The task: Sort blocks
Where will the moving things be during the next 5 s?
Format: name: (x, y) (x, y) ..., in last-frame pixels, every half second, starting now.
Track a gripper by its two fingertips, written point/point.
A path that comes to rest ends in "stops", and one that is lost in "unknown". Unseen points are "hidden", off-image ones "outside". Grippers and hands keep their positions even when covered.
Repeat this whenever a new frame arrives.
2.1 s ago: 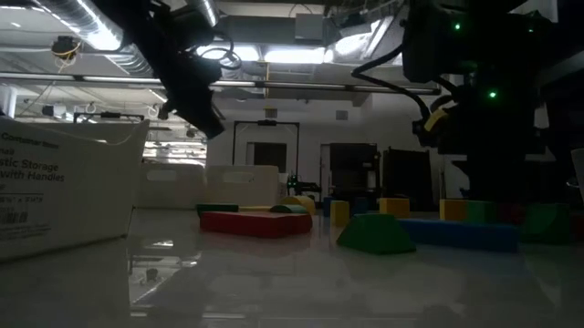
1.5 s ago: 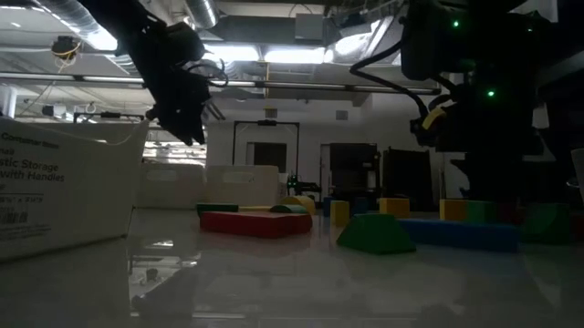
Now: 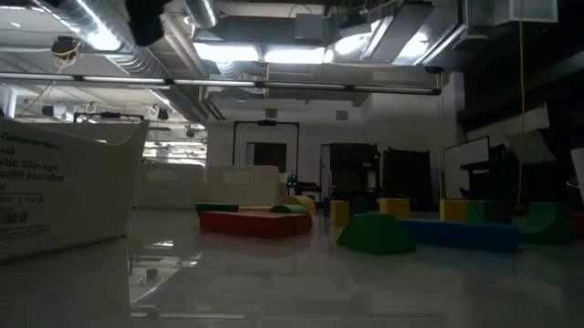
robot's right gripper: outside outside outside outside outside outside outside outside outside (348, 27)/(343, 43) (334, 61)/(331, 82)

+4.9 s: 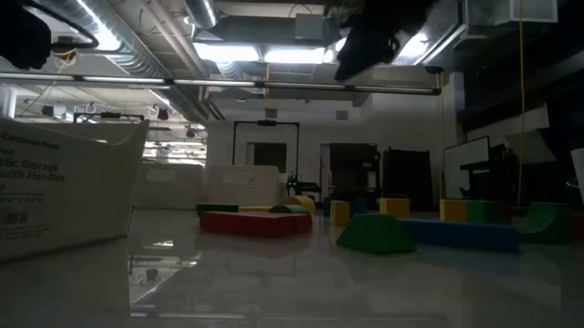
green rounded block: (288, 212) (288, 212) (288, 212) (288, 212) (288, 212) (277, 183) (251, 118) (263, 80) hidden hidden hidden
robot's left gripper: outside outside outside outside outside outside (38, 51)/(2, 2) (70, 58)/(39, 19) (188, 64)/(182, 45) (242, 152)/(247, 146) (254, 192)/(261, 193)
robot's right gripper: (341, 50)/(337, 69) (315, 141)/(318, 150) (285, 187)/(300, 189) (285, 197)/(301, 196) (280, 218)/(297, 214) (283, 210)/(291, 208) (243, 104)/(251, 105) (250, 102)/(259, 103) (263, 103)/(273, 106) (304, 70)/(311, 71) (316, 77)/(322, 77)

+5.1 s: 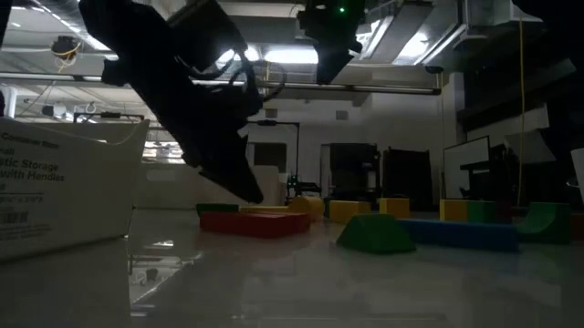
yellow cylinder block: (307, 208) (310, 209) (321, 209) (328, 210) stops
flat yellow plank block: (263, 211) (263, 211) (255, 201) (260, 186) (286, 159) (314, 115) (319, 105) (324, 92) (327, 89) (328, 91) hidden
robot's left gripper: (252, 200)/(259, 202) (246, 219)/(251, 224) (239, 214)/(240, 216) (232, 192)/(232, 193) (267, 161)/(268, 159) (290, 127)/(290, 124) (291, 120)/(290, 120) (301, 102)/(301, 102) stops
robot's right gripper: (320, 79)/(326, 79) (320, 79)/(326, 80) (346, 65)/(347, 71) outside (414, 8)/(416, 23) (382, 28)/(383, 48) (346, 57)/(360, 100) (327, 51)/(339, 95) (333, 71)/(336, 82) (358, 60)/(360, 72) (555, 13)/(551, 31)

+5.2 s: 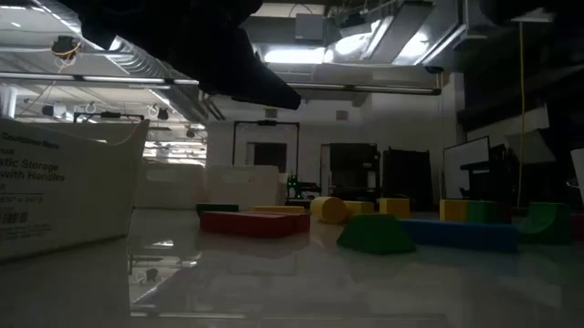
robot's left gripper: (298, 105)/(299, 103) (298, 106)/(299, 103) (298, 106)/(299, 103) (298, 106)/(299, 102) (297, 107)/(298, 104) (295, 111)/(295, 109) (292, 115)/(292, 114) stops
robot's right gripper: outside outside outside outside outside/(480, 14) (522, 110)/(499, 122) (521, 168)/(497, 173) (545, 163)/(506, 179) (575, 179)/(532, 186) (578, 209)/(536, 208) (565, 222)/(527, 217)

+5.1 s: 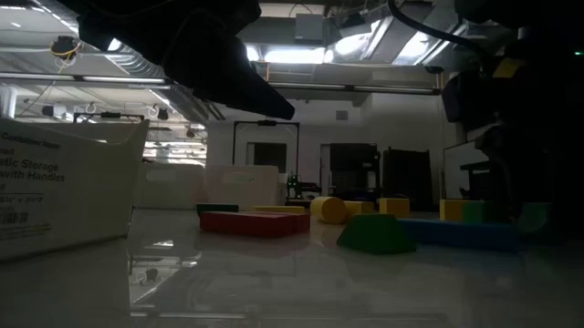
green arch block: (511, 221) (508, 221) (492, 200) (476, 179) (407, 133) (348, 92) (325, 77) (315, 80) (314, 80) (312, 84) (307, 101)
robot's left gripper: (292, 116)/(292, 114) (292, 115)/(292, 114) (293, 115)/(292, 114) (294, 114)/(294, 110) (307, 95)/(315, 67) (308, 79)/(306, 69) (312, 72)/(309, 62) (314, 72)/(312, 65) (314, 72)/(313, 67) (313, 73)/(313, 69) (302, 99)/(302, 96)
robot's right gripper: (562, 221)/(525, 217) (564, 239)/(533, 232) (560, 233)/(537, 230) (530, 193)/(508, 196) (386, 121)/(385, 124) (369, 107)/(369, 111) (341, 91)/(344, 99) (332, 89)/(336, 99) (331, 88)/(335, 99) (329, 84)/(336, 102) (376, 74)/(375, 83)

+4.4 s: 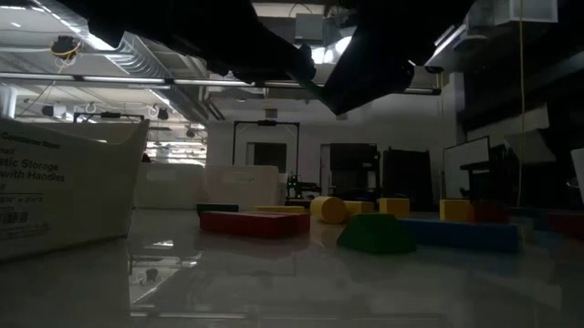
green arch block: (313, 80) (308, 98) (303, 115) (297, 133) (264, 147) (238, 169) (230, 185) (228, 190) stops
robot's left gripper: (314, 73)/(313, 68) (302, 98)/(301, 94) (303, 115)/(307, 114) (292, 127)/(298, 127) (264, 141)/(270, 143) (242, 160)/(251, 163) (250, 164)/(262, 161) (277, 160)/(286, 155) (288, 150)/(293, 142) (287, 143)/(289, 132) (287, 143)/(289, 131)
robot's right gripper: (327, 82)/(334, 100) (363, 77)/(363, 88) (411, 77)/(406, 81) (412, 81)/(407, 85) (413, 99)/(407, 101) (403, 101)/(396, 106) (415, 96)/(407, 109) (429, 88)/(420, 106) (556, 34)/(519, 77) outside outside

